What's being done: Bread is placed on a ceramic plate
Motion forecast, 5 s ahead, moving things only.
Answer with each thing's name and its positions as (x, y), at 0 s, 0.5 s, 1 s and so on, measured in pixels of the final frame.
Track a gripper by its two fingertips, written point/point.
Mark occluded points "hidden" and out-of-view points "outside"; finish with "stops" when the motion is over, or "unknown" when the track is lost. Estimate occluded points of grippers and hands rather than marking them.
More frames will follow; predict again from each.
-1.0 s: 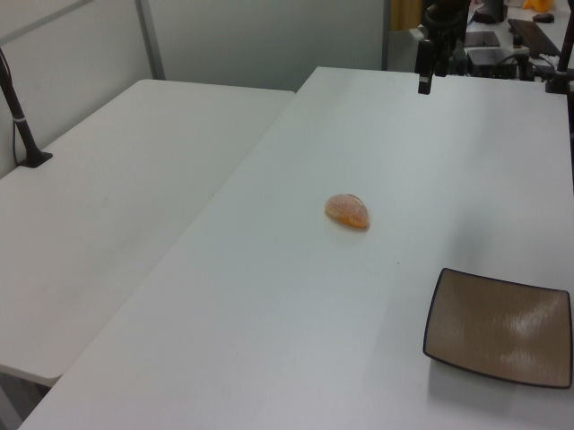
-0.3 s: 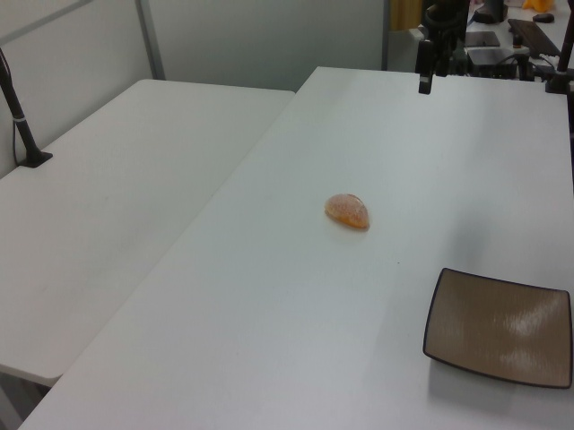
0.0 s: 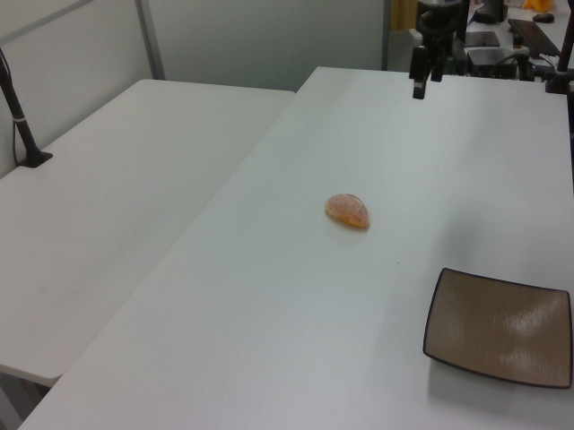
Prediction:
orange sugared bread: (347, 211) (347, 211) (347, 211) (347, 211) (347, 211) (347, 209) (345, 197) (370, 200) (427, 254) (474, 305) (493, 325)
gripper: (435, 83)/(418, 99) (402, 112)/(376, 124) (376, 167)/(348, 180) (369, 183)/(343, 198) (363, 195)/(336, 211) (355, 201)/(343, 209) (346, 183)/(334, 191) (375, 187)/(364, 196) (427, 243)/(421, 258) (472, 293)/(472, 312) (489, 295)/(491, 335)

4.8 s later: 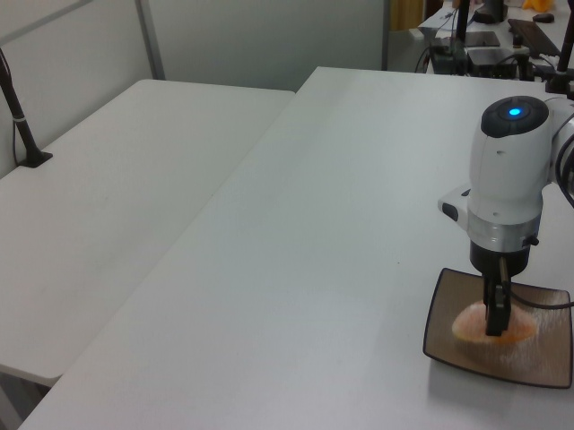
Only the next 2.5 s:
gripper: (489, 302)/(490, 331) (485, 288)/(487, 331) (438, 212)/(427, 245) (414, 127)/(397, 148) (420, 101)/(400, 117) (421, 86)/(401, 102)

